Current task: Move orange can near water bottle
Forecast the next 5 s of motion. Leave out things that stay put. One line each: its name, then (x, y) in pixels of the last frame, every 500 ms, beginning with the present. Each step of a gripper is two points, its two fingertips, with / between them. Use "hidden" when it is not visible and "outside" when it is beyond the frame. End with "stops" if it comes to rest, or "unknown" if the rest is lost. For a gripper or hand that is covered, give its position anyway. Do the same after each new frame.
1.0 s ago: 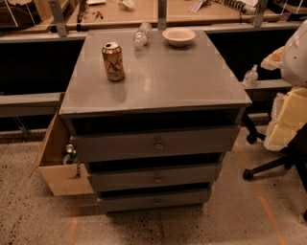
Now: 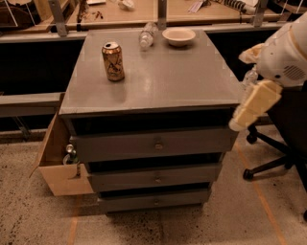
orange can: (113, 61) (113, 61) (113, 61) (113, 61) (113, 61) (113, 61) (113, 61) (113, 61) (113, 61) (116, 60) (123, 55)
robot gripper: (233, 126)/(240, 57) (197, 104)/(214, 44) (168, 86)/(192, 36) (151, 82)/(177, 42) (143, 78)/(169, 43) (127, 78)/(157, 45) (112, 78)/(146, 46) (106, 79)/(141, 48) (101, 78)/(136, 48) (106, 70)/(130, 50) (114, 63)/(130, 50)

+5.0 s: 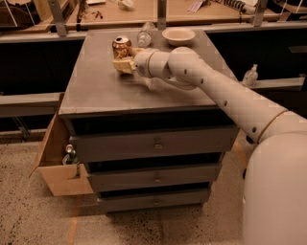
orange can: (123, 55) (138, 46) (149, 42) (150, 42) (156, 41) (162, 40) (167, 39) (165, 38) (162, 36) stops
robot gripper: (114, 63)/(130, 50) (128, 55)/(145, 42) (139, 50)/(156, 37) (140, 50)/(157, 37) (147, 49)/(164, 36) (153, 47)/(169, 35) (157, 45)/(174, 35) (156, 44)/(173, 35) (153, 42)/(170, 34) (150, 44)/(175, 34) (142, 47)/(184, 33)

